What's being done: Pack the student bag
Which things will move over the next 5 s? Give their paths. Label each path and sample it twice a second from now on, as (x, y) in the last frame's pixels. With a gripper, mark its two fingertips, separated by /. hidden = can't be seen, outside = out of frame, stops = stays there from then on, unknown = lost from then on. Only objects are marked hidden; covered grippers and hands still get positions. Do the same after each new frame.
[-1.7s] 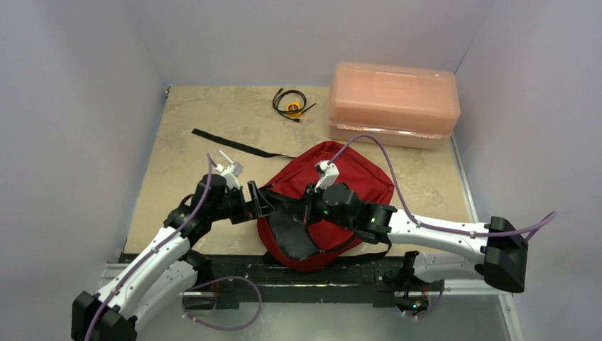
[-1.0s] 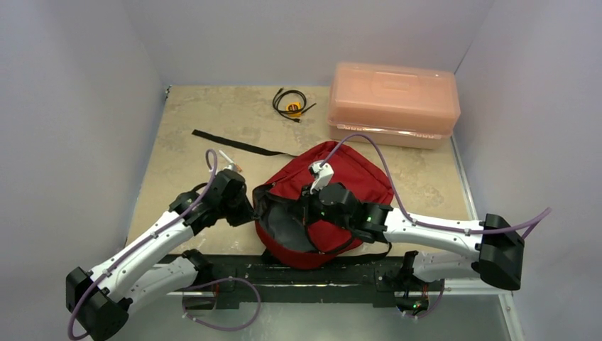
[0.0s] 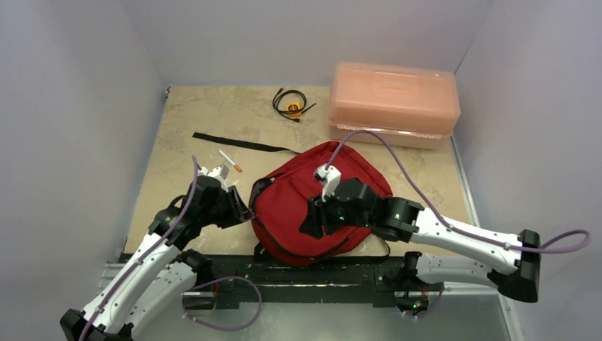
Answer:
robot's left gripper: (246, 217)/(253, 215) (253, 235)/(263, 231) (258, 241)/(272, 237) (260, 239)/(270, 236) (264, 237)/(276, 238) (292, 241)/(305, 254) (295, 234)/(311, 243) (272, 240)/(288, 241) (266, 251)/(282, 249) (304, 274)/(321, 269) (319, 275)/(330, 269)
robot's right gripper: (299, 228)/(308, 222) (286, 262)/(301, 239) (285, 239)/(287, 236) (280, 241)/(286, 235) (285, 250)/(306, 233) (320, 253)/(333, 246) (319, 257)/(329, 249) (314, 270)/(320, 264) (292, 278)/(300, 269) (335, 217)/(354, 217) (347, 223)/(365, 223)

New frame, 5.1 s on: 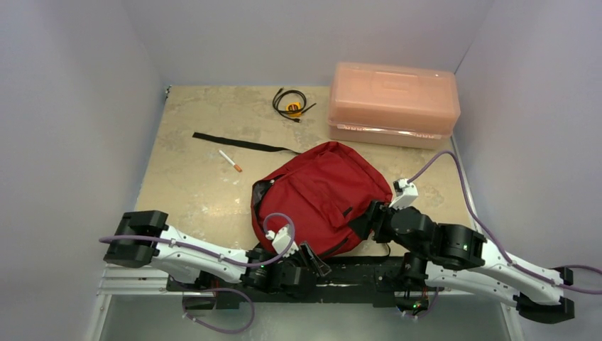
robot's left gripper: (318, 274)/(329, 268) (321, 264)/(328, 260) (317, 263)/(318, 263) (302, 268)/(302, 267) (296, 262)/(297, 262) (261, 239)/(261, 239) (261, 229)/(261, 229) (269, 235)/(269, 235) (263, 232)/(264, 232) (256, 229)/(257, 229) (248, 201)/(249, 201)
robot's right gripper: (348, 223)/(366, 223) (349, 224)/(366, 224) (337, 233)/(356, 229) (330, 261)/(345, 258) (325, 246)/(329, 250) (340, 245)/(340, 245) (331, 238)/(348, 240) (290, 249)/(303, 232) (275, 244)/(283, 232) (278, 252)/(278, 252) (287, 269)/(287, 269)

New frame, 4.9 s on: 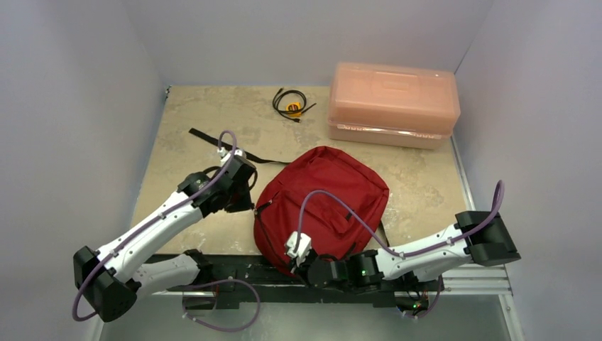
red backpack: (321, 209) (320, 205) (320, 206) (321, 208) (321, 211) (311, 225) stops
robot's left gripper: (246, 204)/(247, 204) (253, 190)/(254, 190) (256, 196)/(256, 196) (256, 191)/(256, 191) (267, 165)/(267, 165) (252, 155)/(264, 153) (243, 218)/(259, 209) (242, 243)/(256, 233) (250, 250)/(251, 249) (251, 246)/(251, 246) (249, 240)/(250, 239)
robot's right gripper: (287, 269)/(287, 269) (269, 252)/(291, 235) (259, 225)/(263, 223) (271, 239)/(271, 239) (265, 252)/(265, 252) (263, 275)/(274, 253) (256, 229)/(268, 211) (259, 231)/(266, 216) (253, 242)/(256, 228) (254, 233)/(254, 232) (262, 212)/(262, 212)

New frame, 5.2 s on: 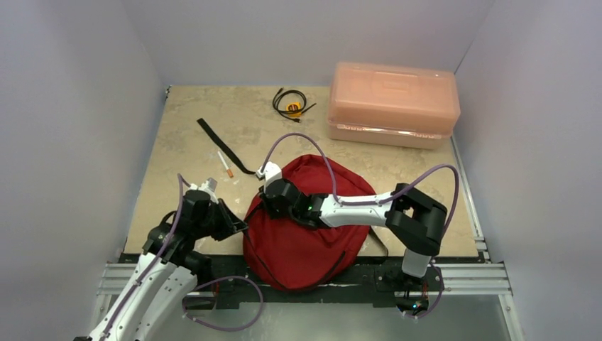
red backpack: (308, 222) (309, 219) (309, 219) (309, 219) (309, 219) (309, 219) (309, 219) (312, 216) (317, 213) (315, 207) (313, 208)
robot's left gripper: (246, 228)/(246, 227) (246, 215)/(246, 214) (246, 213)/(248, 212) (243, 212)/(257, 208) (249, 199)/(264, 196) (291, 221)/(305, 221) (296, 230)/(308, 230) (298, 231)/(306, 230) (306, 228)/(312, 227) (295, 233)/(301, 232) (258, 201)/(277, 198)
robot's right gripper: (266, 202)/(266, 202) (272, 190)/(288, 181) (322, 204)/(335, 204) (333, 212)/(347, 218) (339, 217)/(349, 222) (332, 227)/(343, 232) (334, 222)/(341, 227) (337, 221)/(337, 221) (298, 185)/(298, 185) (277, 169)/(278, 169) (293, 182)/(317, 175)

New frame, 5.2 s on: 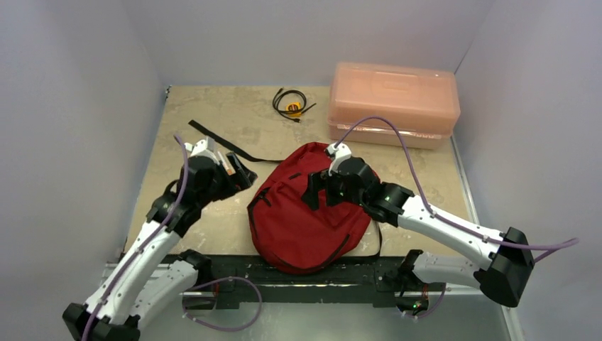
white pen with orange cap: (225, 164) (225, 164) (225, 164) (225, 164) (225, 164) hidden hidden (238, 169) (254, 182) (268, 195) (278, 198)
robot's left gripper: (233, 185)/(255, 176) (221, 169)/(239, 161) (228, 170)/(237, 164) (200, 149)/(223, 133) (185, 162)/(214, 155) (196, 178)/(224, 177) (193, 186)/(221, 184) (207, 205)/(228, 189) (253, 207)/(264, 184) (269, 187)/(271, 182) (275, 190)/(276, 189)
robot's right gripper: (302, 197)/(324, 188) (309, 202)/(330, 192) (319, 201)/(340, 189) (282, 182)/(305, 173) (212, 159)/(235, 149) (223, 169)/(232, 163) (229, 175)/(229, 175) (232, 166)/(232, 166) (266, 189)/(266, 189) (270, 196)/(270, 196) (286, 200)/(300, 187)

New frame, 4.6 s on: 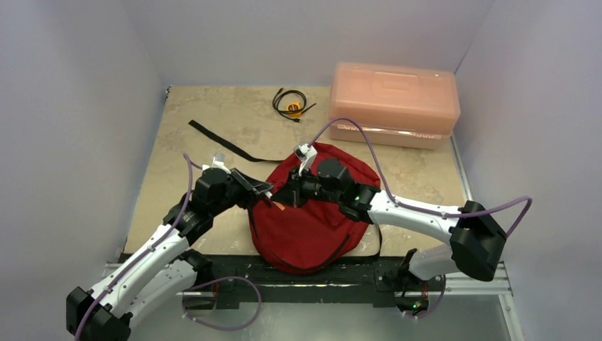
white pen with orange cap: (270, 196) (281, 198) (299, 193) (316, 191) (332, 194) (328, 208) (315, 219) hidden hidden hidden hidden
robot's left gripper: (271, 187)/(272, 186) (281, 191)/(283, 190) (307, 187)/(308, 186) (311, 188)/(319, 182) (294, 183)/(318, 175) (290, 202)/(304, 202) (289, 208)/(299, 208) (290, 205)/(299, 205) (275, 199)/(286, 198) (262, 198)/(276, 193) (253, 196)/(268, 190)
robot's right gripper: (272, 198)/(272, 197) (292, 200)/(306, 186) (302, 210)/(308, 206) (317, 205)/(317, 205) (345, 204)/(346, 203) (336, 220)/(337, 220) (320, 227)/(320, 227) (312, 196)/(313, 196) (300, 196)/(318, 188) (278, 169)/(294, 172) (285, 169)/(300, 173)

